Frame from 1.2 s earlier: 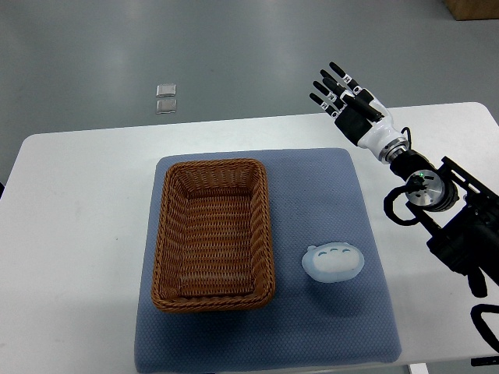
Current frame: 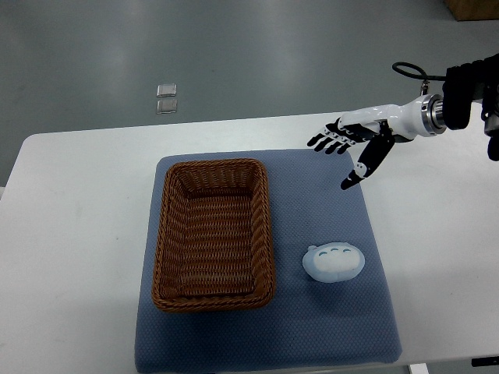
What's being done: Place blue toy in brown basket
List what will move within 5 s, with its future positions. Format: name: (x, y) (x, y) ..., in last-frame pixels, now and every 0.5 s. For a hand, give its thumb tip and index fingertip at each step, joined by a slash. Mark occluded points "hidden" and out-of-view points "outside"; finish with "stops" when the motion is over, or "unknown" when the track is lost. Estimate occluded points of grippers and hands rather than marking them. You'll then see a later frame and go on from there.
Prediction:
light blue plush toy: (333, 262) (333, 262) (333, 262) (333, 262) (335, 261) (322, 231) (256, 176) (206, 204) (201, 228) (199, 232) (197, 232)
black and white robot hand: (342, 188)/(308, 145) (356, 243)/(317, 201) (351, 273)/(313, 230) (345, 279)/(310, 241) (340, 272)/(313, 243) (323, 233)/(307, 212) (258, 177)/(244, 154) (206, 206)/(194, 184) (203, 236)/(185, 212) (208, 231)/(185, 186) (216, 159)/(201, 100)

